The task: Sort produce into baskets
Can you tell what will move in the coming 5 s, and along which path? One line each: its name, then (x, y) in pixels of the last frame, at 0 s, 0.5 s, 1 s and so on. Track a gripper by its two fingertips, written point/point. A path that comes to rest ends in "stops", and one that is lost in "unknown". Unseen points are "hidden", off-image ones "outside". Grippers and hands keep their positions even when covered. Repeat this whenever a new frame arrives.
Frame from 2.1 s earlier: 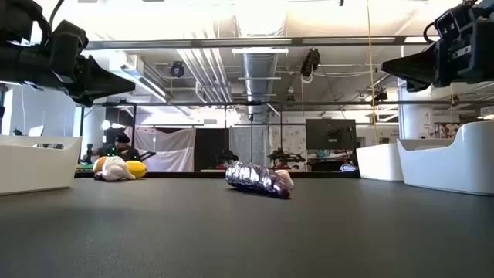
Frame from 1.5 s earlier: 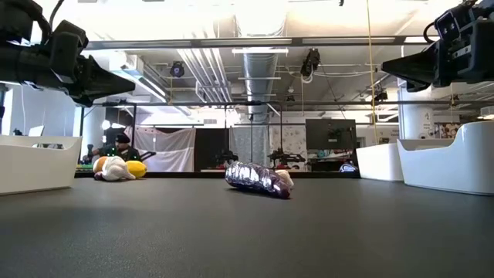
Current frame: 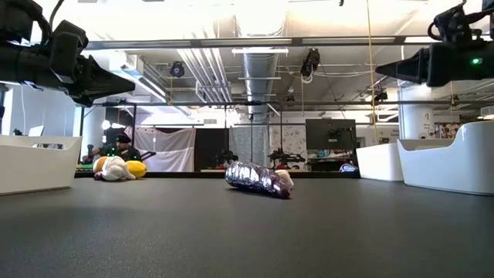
right gripper: (375, 69)/(376, 71) (388, 43)/(391, 46) (406, 22)/(412, 24) (423, 0)/(432, 1) outside outside outside outside outside outside outside

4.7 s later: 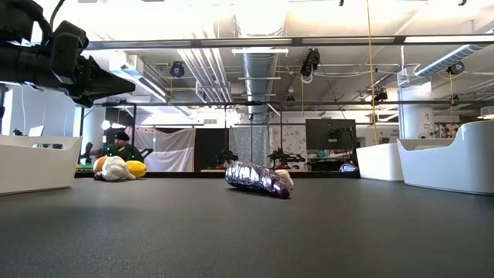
right gripper: outside outside outside (431, 107)/(428, 102) (445, 132)/(438, 127) (467, 139)/(457, 134) (489, 83)/(485, 79) outside outside outside outside

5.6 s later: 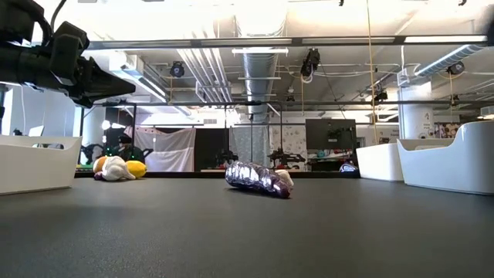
right gripper: outside (480, 126)/(454, 116) (479, 149)/(450, 141) (466, 141)/(445, 131) outside outside outside outside outside outside outside

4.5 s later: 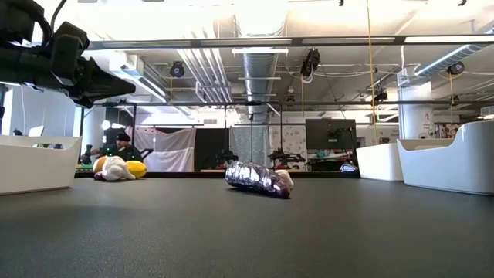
large orange fruit: hidden hidden hidden hidden (434, 111) (428, 144) hidden hidden hidden hidden hidden
right gripper: outside outside outside outside (436, 110)/(434, 103) (423, 117)/(421, 111) (431, 84)/(438, 79) outside outside outside outside

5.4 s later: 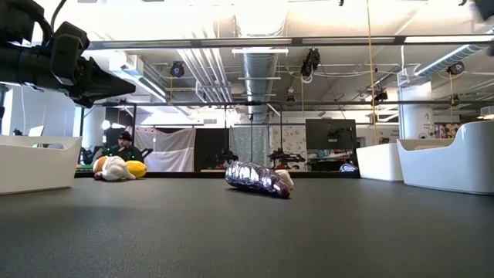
small white vegetable: hidden (420, 97) (398, 117) hidden hidden hidden hidden hidden hidden hidden hidden
right gripper: outside (422, 105)/(427, 100) (388, 138)/(401, 133) (385, 162)/(396, 158) (381, 163)/(399, 159) (369, 143)/(384, 137) (338, 134)/(348, 131) (297, 147)/(306, 146) (270, 180)/(277, 176) (279, 186)/(282, 181) (317, 178)/(320, 173)

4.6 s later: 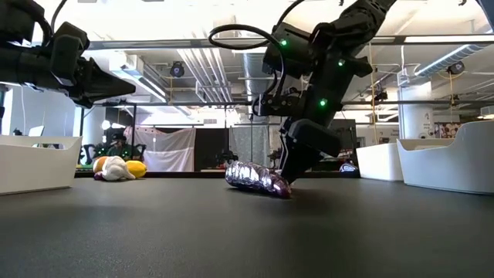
right gripper: (281, 188)/(283, 182) (327, 175)/(329, 171) (372, 163)/(376, 160) (382, 161)/(391, 158) (375, 138)/(384, 134) (360, 90)/(364, 80) (311, 86)/(314, 71) (263, 134)/(267, 126) (246, 170)/(253, 166) (260, 175)/(265, 171) (270, 182)/(274, 178)

